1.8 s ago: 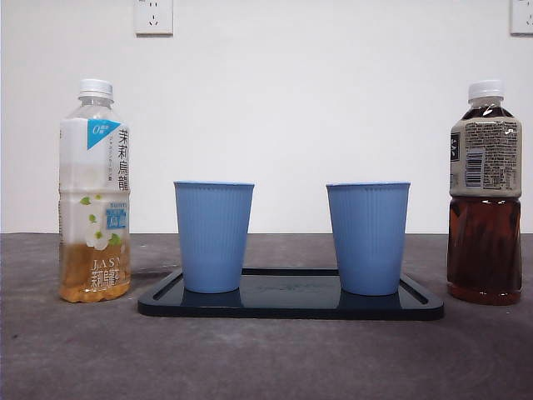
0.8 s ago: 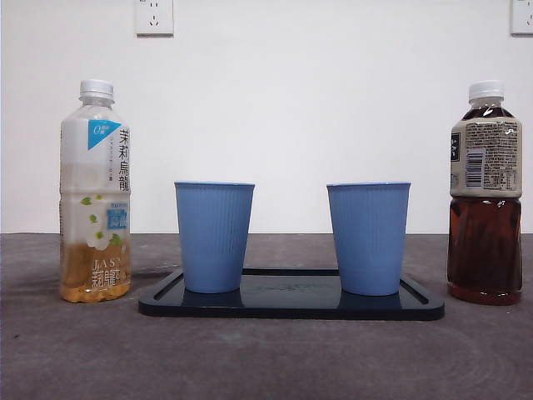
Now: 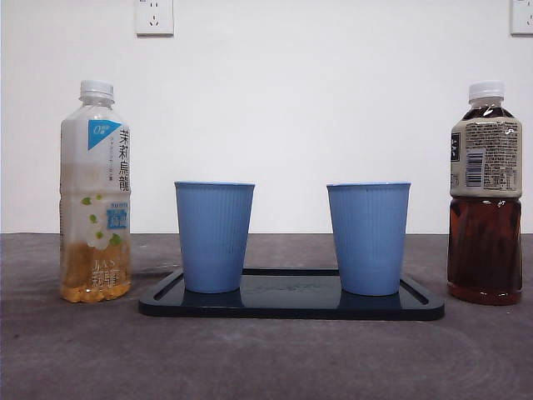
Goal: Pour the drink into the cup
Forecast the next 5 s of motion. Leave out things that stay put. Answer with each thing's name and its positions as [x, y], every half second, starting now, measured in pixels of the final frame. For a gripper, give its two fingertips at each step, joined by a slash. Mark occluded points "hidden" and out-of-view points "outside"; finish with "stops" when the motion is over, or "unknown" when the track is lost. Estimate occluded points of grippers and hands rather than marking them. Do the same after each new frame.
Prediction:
dark tea bottle: [486, 198] [486, 198] [486, 198] [486, 198] [486, 198] [486, 198] [485, 166] [484, 111] [475, 121] [466, 141] [481, 122]
right gripper: outside outside outside outside [457, 161]/[530, 170] [441, 194]/[517, 200] [442, 176]/[505, 176] [451, 129]/[502, 119] [466, 158]/[491, 135] [475, 175]/[487, 157] [493, 156]/[491, 140]

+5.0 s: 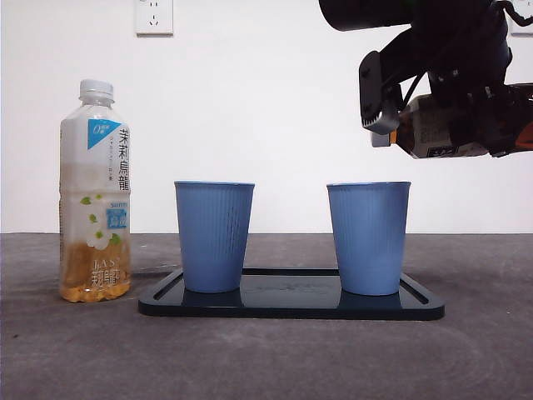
dark tea bottle: [481, 122] [467, 137] [502, 139] [493, 171] [479, 196] [479, 197] [482, 197] stops
left gripper: outside outside outside outside outside outside outside outside [104, 40]/[32, 82] [129, 118]/[55, 147] [145, 155]/[81, 171]
right gripper: [495, 156]/[491, 140] [458, 167]/[481, 148] [474, 155]/[522, 150] [457, 181]/[509, 180] [443, 206]/[496, 205] [439, 183]/[508, 184] [446, 125]/[518, 135] [452, 88]/[524, 106] outside outside outside

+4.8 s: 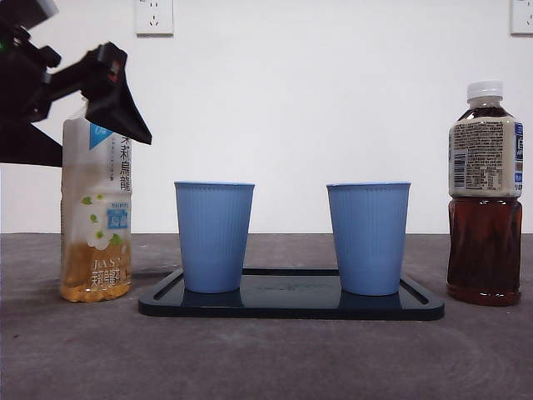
jasmine tea bottle with white label: [97, 197] [96, 196] [69, 184] [37, 107] [51, 118] [73, 134] [81, 138] [81, 122] [72, 80] [79, 154] [96, 189]
left gripper: [150, 141]/[78, 164] [139, 171]/[84, 180] [112, 160]/[56, 160] [78, 111]/[34, 101] [82, 142]/[64, 129] [99, 167]/[95, 153] [108, 173]/[106, 159] [112, 151]/[103, 136] [118, 78]/[80, 63] [119, 132]/[68, 124] [129, 172]/[83, 172]

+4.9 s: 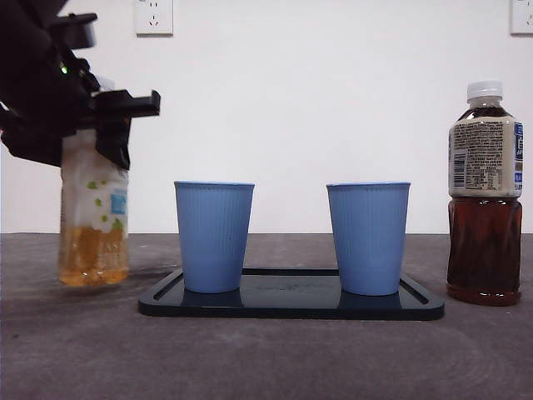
jasmine tea bottle with white label: [95, 187] [100, 194] stops
left gripper: [127, 169]/[82, 169] [133, 178]/[86, 178] [145, 177]/[78, 179] outside outside outside outside outside outside outside outside

